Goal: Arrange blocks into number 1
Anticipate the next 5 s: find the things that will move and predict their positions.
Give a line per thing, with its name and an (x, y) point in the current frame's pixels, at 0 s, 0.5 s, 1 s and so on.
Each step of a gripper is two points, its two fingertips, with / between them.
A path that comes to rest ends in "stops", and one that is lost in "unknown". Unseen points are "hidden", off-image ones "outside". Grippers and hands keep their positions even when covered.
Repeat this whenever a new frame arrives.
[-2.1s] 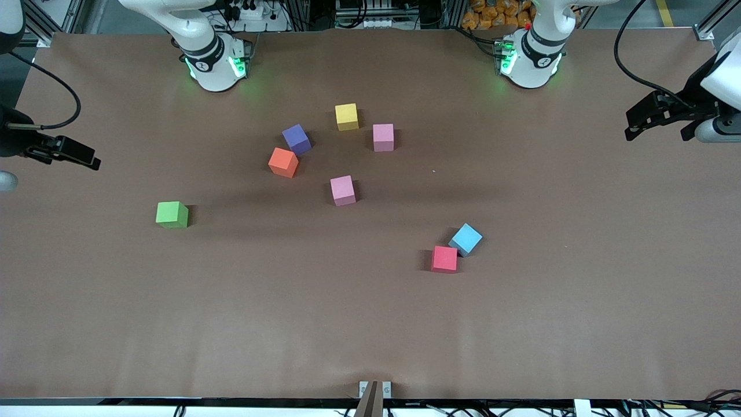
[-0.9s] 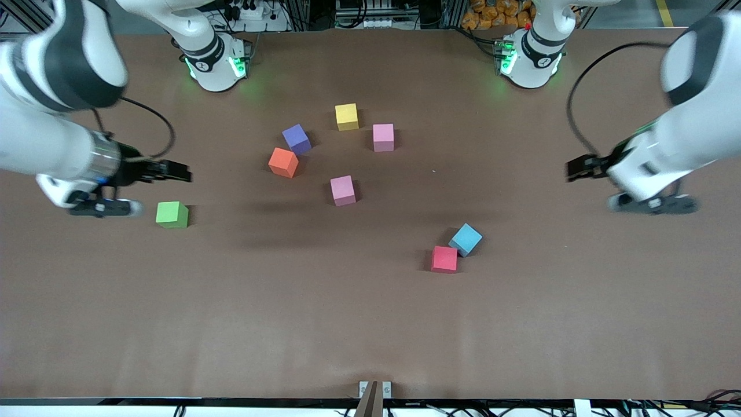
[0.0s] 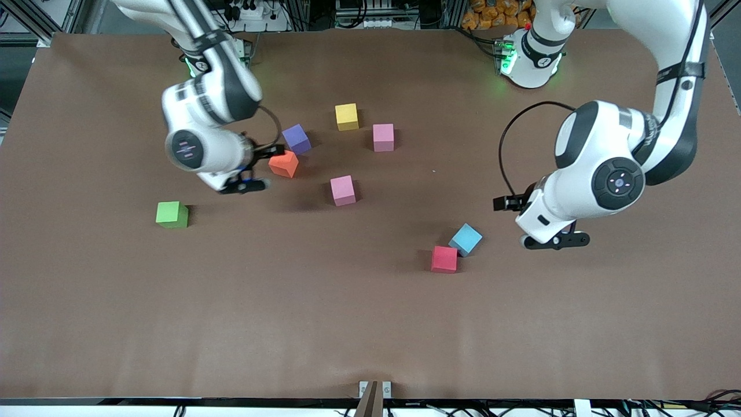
yellow block: (346, 117) (346, 117) (346, 117) (346, 117) (346, 118) (348, 121) (352, 129) (351, 132) hidden (347, 130) (347, 130)
robot's left gripper: (500, 207)/(537, 204) (486, 215)/(522, 210) (486, 216)/(522, 211) (486, 217)/(521, 212) (485, 217)/(520, 212) (481, 217)/(516, 212) (481, 217)/(516, 212) (481, 218)/(516, 213) (479, 219)/(514, 213) (472, 223)/(506, 215) (465, 248)/(496, 237)
robot's right gripper: (251, 155)/(281, 151) (300, 129)/(329, 121) (322, 120)/(350, 114) (328, 115)/(355, 109) (331, 116)/(358, 111) (338, 117)/(356, 114) (345, 123)/(362, 122) (338, 125)/(361, 126) (346, 129)/(374, 128) (358, 137)/(387, 136) (366, 138)/(394, 137)

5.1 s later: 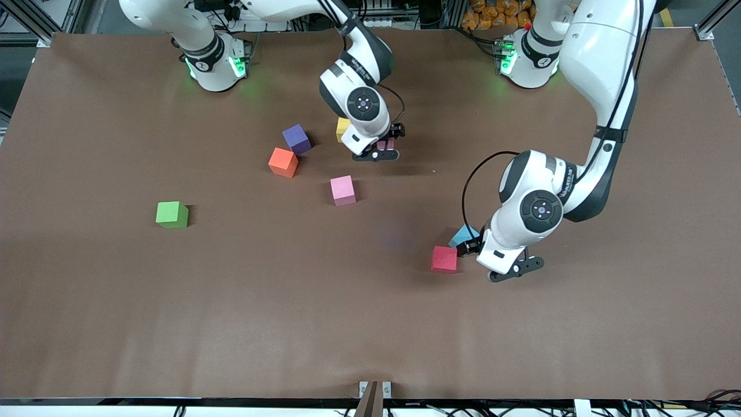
pink block: (383, 138) (383, 138) (372, 143) (358, 149) (345, 155) (345, 153) (348, 150) stops
robot's left gripper: (465, 251)/(496, 241) (462, 253)/(494, 244) (460, 246)/(493, 242) (456, 238)/(489, 238) (453, 233)/(485, 237) (443, 234)/(476, 232) (426, 230)/(458, 224) (435, 242)/(466, 235) (430, 264)/(462, 259) (430, 271)/(461, 268) (427, 268)/(459, 265)
robot's right gripper: (367, 137)/(395, 135) (370, 134)/(398, 131) (374, 137)/(392, 136) (339, 157)/(357, 155) (328, 155)/(346, 154) (333, 150)/(351, 148) (337, 144)/(354, 142) (341, 140)/(358, 138) (334, 144)/(363, 141) (316, 166)/(347, 161) (320, 189)/(350, 183)

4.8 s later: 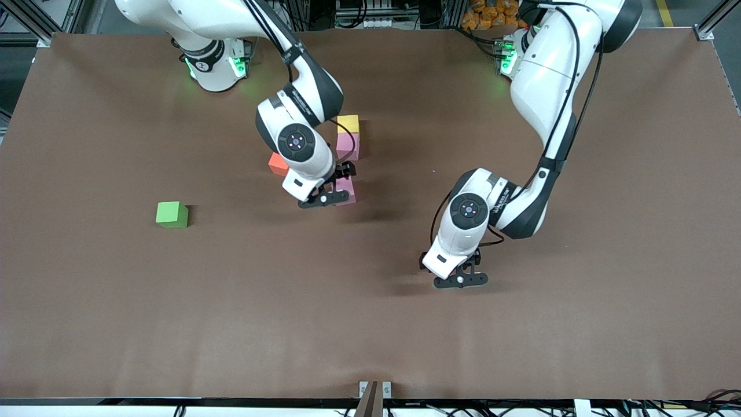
pink block: (343, 190) (343, 190) (343, 190) (344, 185) (347, 175) (349, 167) (347, 165) (346, 163) (346, 163) hidden hidden
red block: hidden hidden (449, 259) (450, 258) (452, 255) (454, 253) (454, 253) hidden (370, 196) hidden hidden
robot's left gripper: (430, 270)/(462, 267) (424, 266)/(456, 264) (428, 264)/(455, 262) (436, 259)/(456, 257) (437, 256)/(457, 253) (436, 256)/(457, 252) (434, 254)/(454, 251) (396, 232)/(416, 229) (353, 195)/(372, 194) (341, 190)/(360, 189) (339, 187)/(357, 186)
robot's right gripper: (316, 183)/(347, 177) (323, 195)/(352, 189) (326, 194)/(355, 188) (334, 191)/(352, 187) (336, 174)/(353, 172) (340, 164)/(356, 162) (333, 162)/(361, 160) (285, 152)/(318, 142) (208, 157)/(242, 146) (166, 168)/(201, 163) (168, 167)/(203, 162)

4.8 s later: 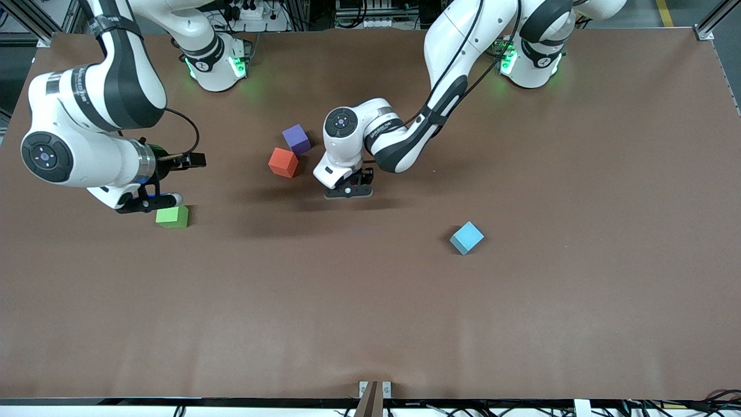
robot's left gripper: (339, 188)/(358, 187) (336, 183)/(355, 182) (331, 189)/(361, 188) (358, 213)/(389, 207) (436, 246)/(464, 229) (452, 248)/(476, 227) (457, 250)/(478, 228) (458, 244)/(473, 230) (438, 243)/(454, 232) (372, 224)/(390, 217) (344, 204)/(363, 200)
robot's right gripper: (167, 167)/(203, 162) (169, 168)/(205, 162) (171, 167)/(207, 162) (171, 168)/(206, 162) (160, 170)/(198, 163) (141, 170)/(183, 163) (136, 166)/(178, 158) (136, 166)/(178, 158) (128, 165)/(171, 160) (65, 154)/(111, 157) (37, 161)/(82, 171)

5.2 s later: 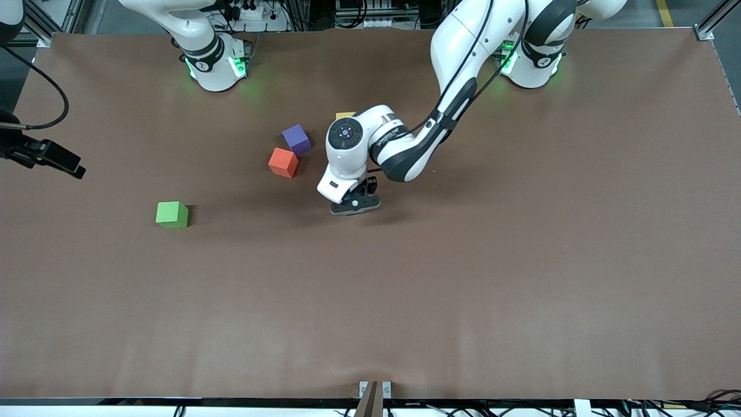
robot's left gripper: (341, 201)/(360, 197) (340, 198)/(359, 196) (338, 196)/(357, 194) (338, 198)/(356, 196) (337, 199)/(356, 196) (335, 196)/(354, 194) (332, 200)/(361, 196) (365, 220)/(397, 208) (493, 264)/(525, 243) (569, 250)/(595, 224) (582, 200)/(613, 179)
robot's right gripper: (37, 165)/(82, 175) (40, 169)/(84, 180) (41, 169)/(84, 181) (43, 170)/(86, 181) (44, 170)/(87, 181) (43, 171)/(88, 179) (45, 171)/(90, 179) stops

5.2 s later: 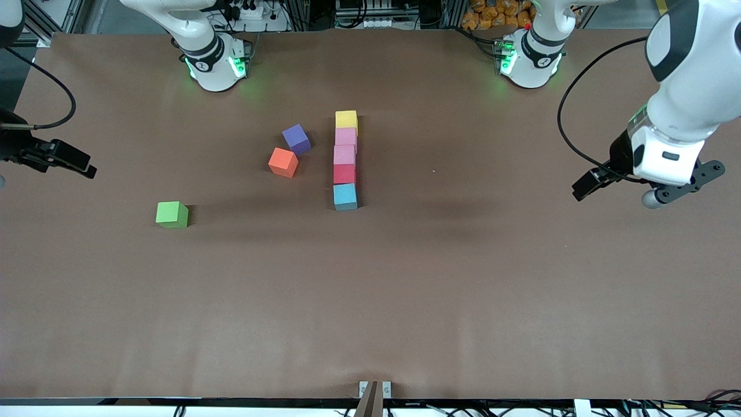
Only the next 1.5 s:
robot's left gripper: (578, 197)/(613, 180) (591, 172)/(637, 166) (607, 146)/(656, 142) (609, 146)/(659, 142)

